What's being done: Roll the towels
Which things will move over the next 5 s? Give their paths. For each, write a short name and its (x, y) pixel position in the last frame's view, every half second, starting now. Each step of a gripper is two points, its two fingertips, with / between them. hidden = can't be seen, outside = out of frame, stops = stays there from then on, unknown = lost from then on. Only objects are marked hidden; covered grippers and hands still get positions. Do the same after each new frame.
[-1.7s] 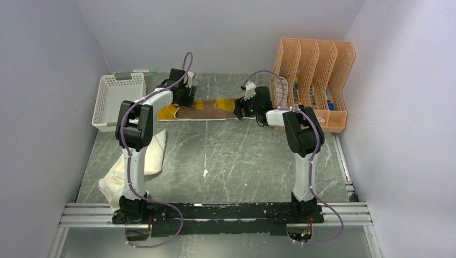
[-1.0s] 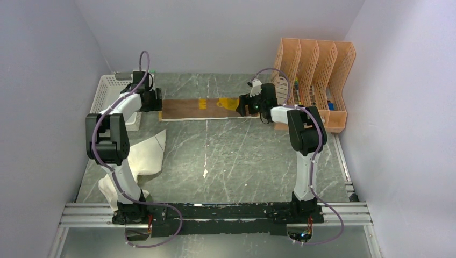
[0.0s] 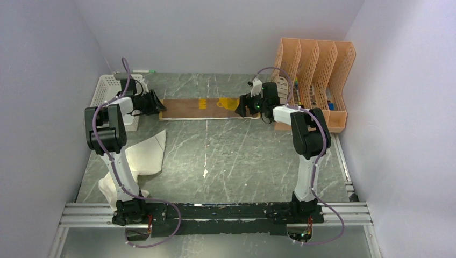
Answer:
brown and yellow towel: (209, 108) (205, 108) (192, 103) (198, 108) (202, 108) (205, 108) (207, 109) (209, 109) stops
robot's left gripper: (160, 112)/(167, 109) (161, 111)/(161, 111) (140, 88)/(140, 88) (178, 98)/(178, 98) (202, 105)/(202, 105) (216, 105)/(217, 105) (222, 104)/(222, 104) (221, 107)/(233, 106) (197, 87)/(210, 84) (177, 106)/(187, 102) (183, 104)/(189, 102)
robot's right gripper: (236, 111)/(246, 106) (237, 104)/(248, 99) (235, 98)/(249, 93) (236, 98)/(251, 94) (237, 101)/(252, 98) (238, 101)/(253, 98) (238, 102)/(253, 99) (238, 102)/(253, 99) (240, 99)/(255, 96) (208, 98)/(214, 96) (225, 111)/(231, 110)

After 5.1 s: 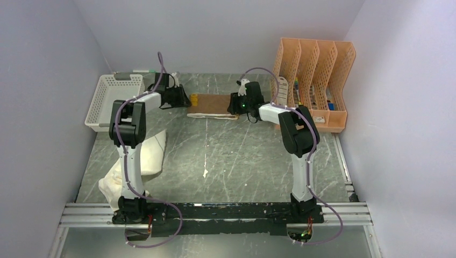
brown and yellow towel: (213, 106) (218, 110) (223, 114) (222, 113) (221, 114) (222, 115) (222, 115) (223, 113) (224, 113) (220, 120) (216, 130)
robot's left gripper: (189, 105)/(192, 104) (197, 134)/(201, 132) (200, 137)/(213, 132) (190, 106)/(202, 105) (195, 121)/(206, 121) (196, 141)/(208, 139) (173, 118)/(185, 113) (177, 126)/(186, 121) (176, 125)/(185, 120) (178, 134)/(187, 129) (195, 146)/(203, 143)
robot's right gripper: (228, 110)/(234, 109) (229, 104)/(238, 100) (225, 100)/(234, 89) (228, 95)/(238, 83) (234, 111)/(245, 100) (232, 105)/(243, 94) (217, 117)/(227, 98) (223, 144)/(228, 127) (221, 132)/(225, 122) (214, 135)/(214, 135) (213, 143)/(213, 143)

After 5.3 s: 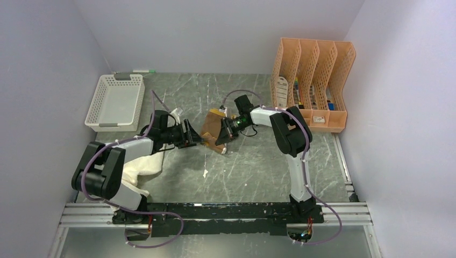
robot's left gripper: (195, 144)/(204, 140) (199, 140)/(207, 137) (200, 138)/(208, 135) (200, 135)/(209, 132) (200, 132)/(209, 128) (199, 131)/(208, 128) (199, 131)/(208, 128) (198, 131)/(207, 128) (193, 136)/(202, 132) (190, 139)/(199, 135) (184, 142)/(194, 138)
robot's right gripper: (216, 145)/(216, 145) (215, 143)/(216, 143) (214, 140)/(218, 141) (216, 130)/(228, 117) (210, 152)/(218, 136) (213, 137)/(221, 129) (211, 147)/(219, 136) (215, 144)/(225, 133) (214, 150)/(223, 138) (217, 148)/(228, 133) (212, 152)/(220, 135)

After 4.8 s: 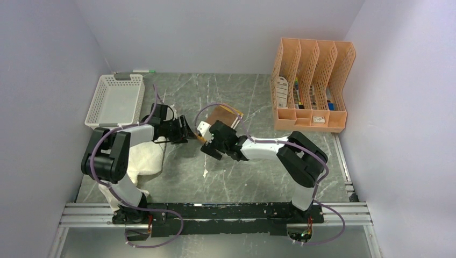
robot's left gripper: (186, 141)/(196, 137) (178, 141)/(188, 136) (176, 141)/(186, 136) (176, 137)/(186, 133) (192, 139)/(201, 137) (194, 134)/(203, 131) (196, 132)/(205, 130) (195, 131)/(205, 130) (198, 130)/(207, 129) stops
robot's right gripper: (214, 150)/(224, 133) (207, 152)/(213, 136) (207, 147)/(208, 143) (207, 145)/(207, 145) (208, 142)/(208, 142) (211, 140)/(211, 140) (205, 130)/(213, 134) (219, 134)/(233, 121) (208, 154)/(217, 135) (203, 150)/(209, 135) (207, 144)/(212, 132)

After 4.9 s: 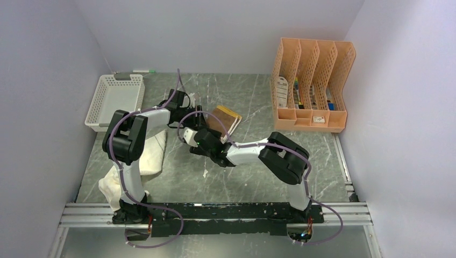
brown and yellow towel: (220, 125) (220, 124) (217, 129) stops
robot's left gripper: (199, 130)/(209, 129) (199, 130)/(208, 129) (182, 123)/(191, 119) (183, 123)/(193, 122) (192, 143)/(202, 141) (196, 136)/(205, 134) (196, 137)/(205, 135) (197, 136)/(205, 132) (193, 129)/(203, 127) (189, 123)/(198, 121) (196, 128)/(201, 128)

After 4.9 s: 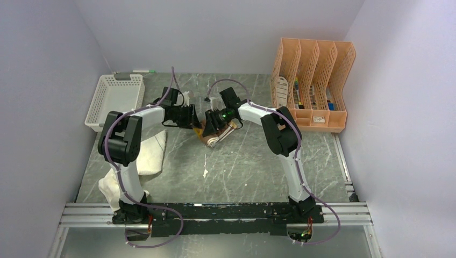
robot's left gripper: (195, 128)/(202, 127) (199, 129)/(199, 129) (199, 129)/(199, 129) (199, 129)/(199, 129) (199, 129)/(199, 129) (199, 129)/(199, 129) (192, 126)/(196, 125) (183, 120)/(191, 118) (194, 131)/(203, 129) (198, 132)/(206, 131) (199, 130)/(206, 130)
robot's right gripper: (203, 137)/(206, 136) (203, 139)/(209, 134) (208, 144)/(217, 131) (203, 140)/(213, 125) (204, 145)/(213, 130) (205, 141)/(209, 136) (206, 139)/(207, 138) (207, 138)/(207, 139) (207, 140)/(207, 140) (205, 138)/(209, 140) (210, 141)/(220, 131)

